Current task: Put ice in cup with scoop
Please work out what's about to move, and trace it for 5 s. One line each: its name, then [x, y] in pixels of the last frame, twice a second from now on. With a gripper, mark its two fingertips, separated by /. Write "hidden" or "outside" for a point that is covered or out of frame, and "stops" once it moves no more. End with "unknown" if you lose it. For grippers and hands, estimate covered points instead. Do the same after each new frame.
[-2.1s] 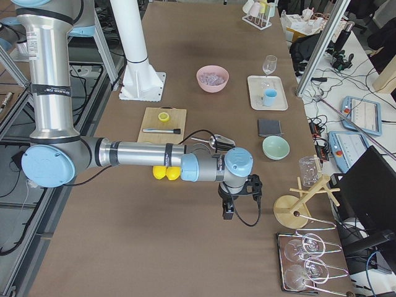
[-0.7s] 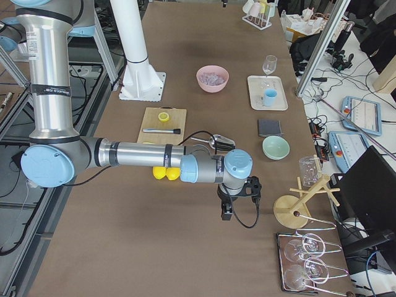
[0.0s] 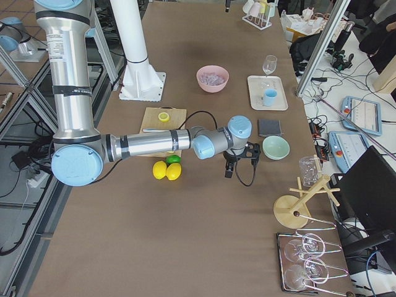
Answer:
metal scoop: hidden hidden [217, 143] [217, 143] [218, 143] [218, 143] [222, 137] [222, 121] [220, 101] [217, 88] [214, 76]
right gripper: [228, 178]/[228, 174] [214, 157]/[215, 153] [203, 146]/[204, 140] [197, 148]/[199, 139] [196, 146]/[198, 139] [197, 145]/[198, 140] [200, 139]/[200, 135] [202, 128]/[201, 125] [203, 114]/[201, 112] [208, 102]/[205, 101] [214, 91]/[210, 90]
left gripper: [226, 12]/[228, 12] [225, 22]/[227, 22] [222, 31]/[226, 30] [218, 41]/[227, 38] [216, 49]/[227, 47] [214, 58]/[226, 56] [213, 63]/[227, 62] [214, 67]/[225, 64] [216, 69]/[221, 65] stops

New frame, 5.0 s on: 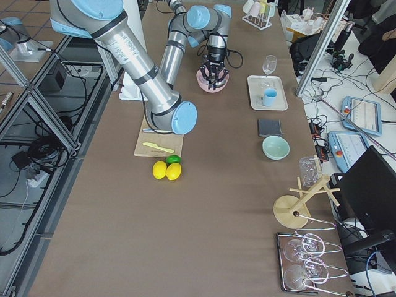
right gripper: [214, 90]/[210, 89] [212, 84]/[208, 83] [211, 79]/[207, 78] [210, 79]/[206, 78] [211, 79]/[207, 78] [212, 80]/[208, 79] [213, 80]/[209, 80] [215, 82]/[210, 81] [216, 82]/[212, 82] stops

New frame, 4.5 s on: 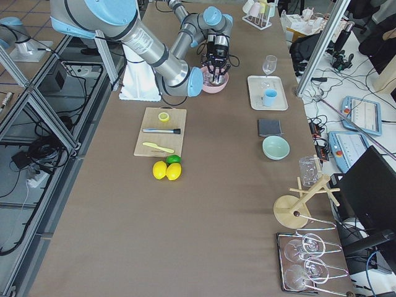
metal scoop: [216, 78] [216, 77] [217, 77] [217, 77] [220, 77] [221, 77] [222, 76] [222, 75] [223, 71] [224, 68] [230, 70]
pink bowl of ice: [212, 79] [213, 78] [214, 78] [215, 78] [218, 78] [219, 79] [219, 79] stops
left gripper: [217, 71]/[218, 67] [217, 70]/[219, 66] [218, 69]/[219, 66] [219, 69]/[221, 66] [221, 69]/[223, 66] [222, 69]/[224, 66] stops

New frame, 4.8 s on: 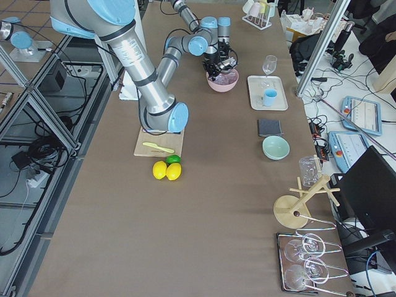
metal scoop: [224, 66] [237, 74] [250, 81] [263, 88] [265, 88] [267, 88] [257, 83] [255, 80] [257, 79] [261, 79] [265, 85]
right gripper: [214, 80]/[210, 79] [224, 86]/[222, 84] [235, 92]/[233, 89] [245, 97]/[243, 93] [247, 94]/[246, 90] [249, 90]/[248, 87] [240, 83]/[238, 79] [238, 79]/[236, 76] [240, 77]/[238, 74] [246, 77]/[244, 73] [248, 84]/[246, 80]
left gripper: [224, 69]/[226, 66] [223, 68]/[227, 64] [222, 66]/[229, 63] [221, 63]/[231, 61] [222, 53]/[234, 50] [223, 42]/[238, 39] [230, 13]/[236, 7] outside outside outside outside

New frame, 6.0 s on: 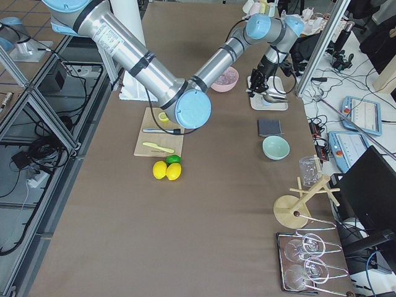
metal scoop: [272, 97] [247, 110] [230, 120] [224, 127] [218, 134] [217, 138] [218, 139] [218, 139] [218, 139] hidden hidden
right gripper: [251, 97]/[249, 92] [225, 110]/[224, 105] [207, 120]/[207, 116] [202, 127]/[202, 123] [197, 134]/[197, 130] [196, 139]/[197, 134] [198, 142]/[200, 134] [216, 144]/[218, 138] [229, 153]/[229, 149] [226, 174]/[227, 170] [224, 194]/[225, 191]

